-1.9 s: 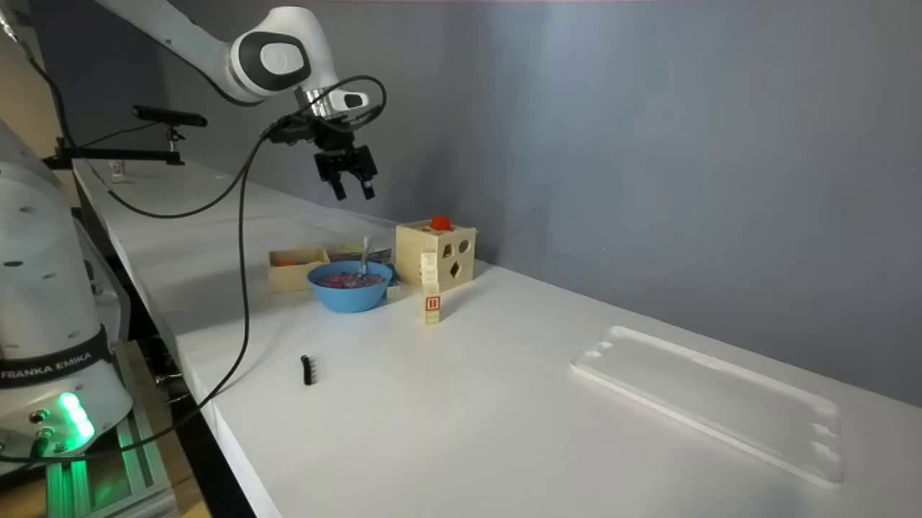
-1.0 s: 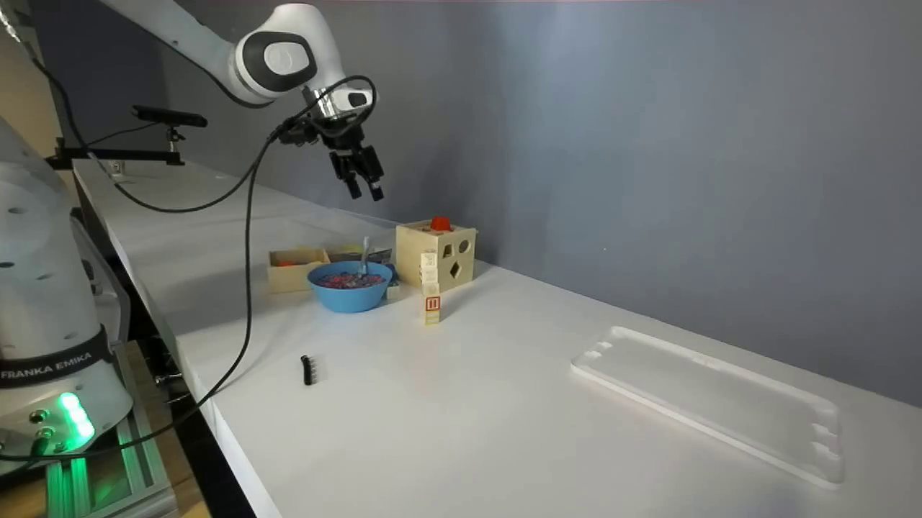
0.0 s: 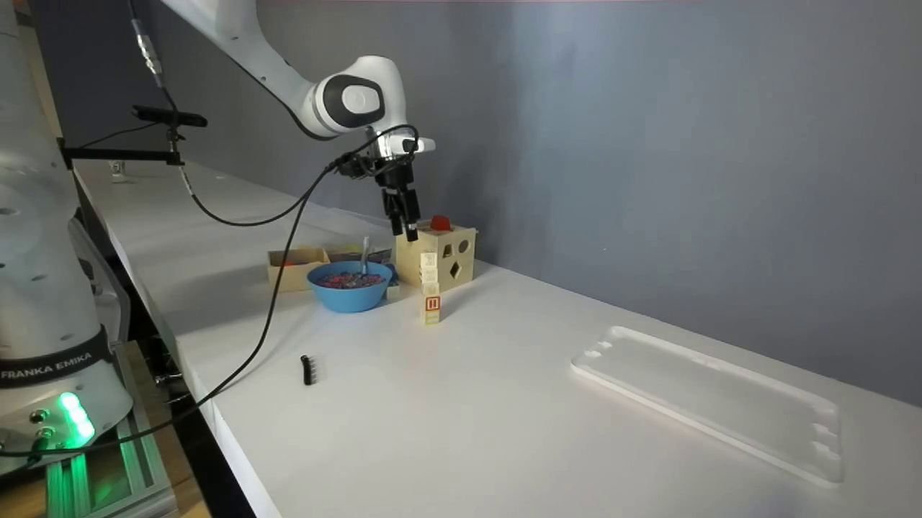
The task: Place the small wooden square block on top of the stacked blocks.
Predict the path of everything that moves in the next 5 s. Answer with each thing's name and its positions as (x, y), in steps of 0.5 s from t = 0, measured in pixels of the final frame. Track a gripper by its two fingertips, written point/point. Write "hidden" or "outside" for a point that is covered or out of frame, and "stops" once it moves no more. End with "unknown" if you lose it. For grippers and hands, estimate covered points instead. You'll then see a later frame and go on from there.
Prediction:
small wooden square block: (393, 292) (393, 292) (393, 292) (393, 292) (393, 292) (393, 292) (393, 292) (393, 279) (392, 258) (392, 231) (394, 203)
gripper: (413, 239)/(399, 235) (417, 246)/(403, 240) (417, 260)/(401, 253) (406, 273)/(388, 263) (399, 285)/(384, 274) (394, 294)/(385, 281) (396, 299)/(392, 289) (397, 297)/(395, 292) (402, 270)/(400, 266) (393, 225)/(392, 222) (395, 205)/(395, 203)

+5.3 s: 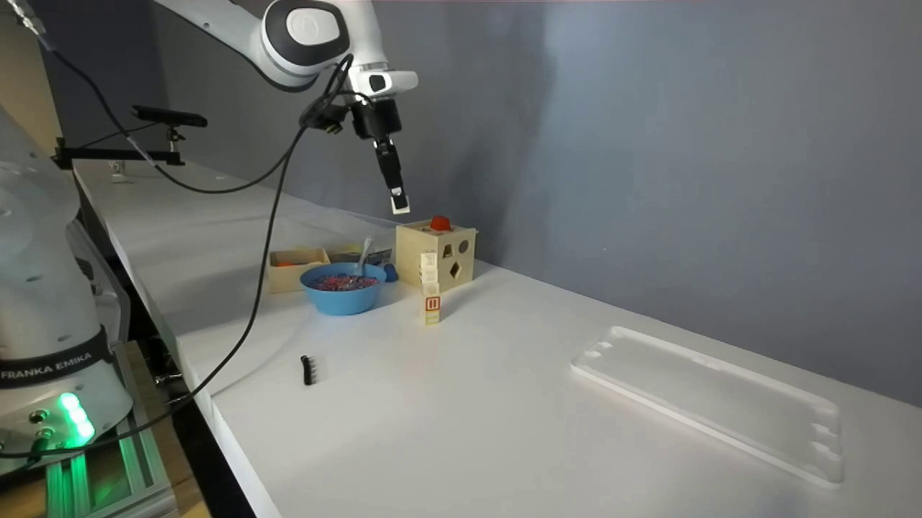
small wooden square block: (401, 204) (411, 213) (421, 219) (426, 225) (426, 229) (426, 232) stops
gripper: (403, 206)/(403, 204) (412, 216)/(413, 212) (428, 222)/(428, 219) (428, 231)/(427, 228) (429, 236)/(428, 233) stops

